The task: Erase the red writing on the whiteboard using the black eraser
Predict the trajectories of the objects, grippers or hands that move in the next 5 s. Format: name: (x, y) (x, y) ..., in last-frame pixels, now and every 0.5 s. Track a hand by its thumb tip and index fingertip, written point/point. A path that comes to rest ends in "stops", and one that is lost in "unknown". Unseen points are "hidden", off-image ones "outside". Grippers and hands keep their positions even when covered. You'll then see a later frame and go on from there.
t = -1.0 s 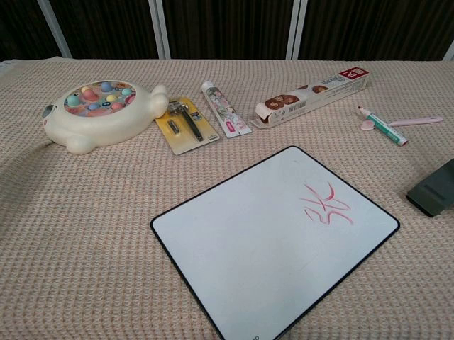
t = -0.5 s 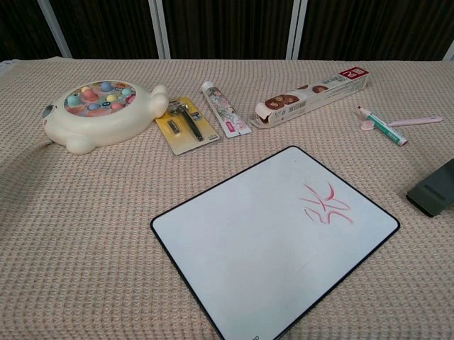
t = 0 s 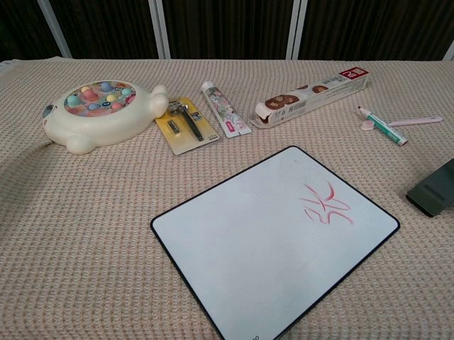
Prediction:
black eraser: (443, 186) (443, 186) (443, 186) (443, 186) (441, 185) (442, 185) (441, 182) (405, 176) (356, 180) (317, 183) (311, 189)
right robot hand: outside outside (453, 188)/(438, 146) (453, 194)/(429, 153) (452, 199)/(421, 161) (451, 204)/(420, 169) (448, 198)/(426, 173) (412, 191)/(389, 166) (362, 194)/(339, 169) (323, 197)/(301, 172) (317, 204)/(295, 179)

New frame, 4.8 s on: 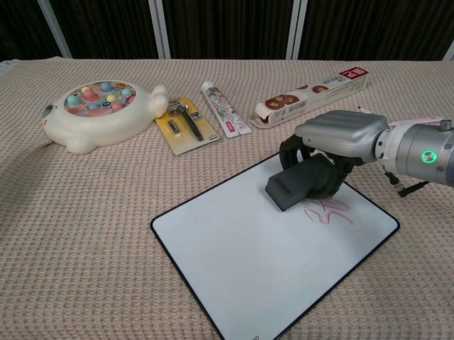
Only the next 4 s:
black eraser: (303, 181) (324, 202) (341, 215) (342, 206) (327, 180) (345, 160) (397, 152) (433, 161) (442, 170)
right robot hand: (308, 195)/(287, 171) (331, 217)/(308, 191) (349, 231)/(323, 203) (348, 221)/(324, 195) (331, 195)/(311, 169) (349, 174)/(332, 150) (401, 166)/(385, 141) (440, 173)/(417, 147) (453, 155)/(420, 118)

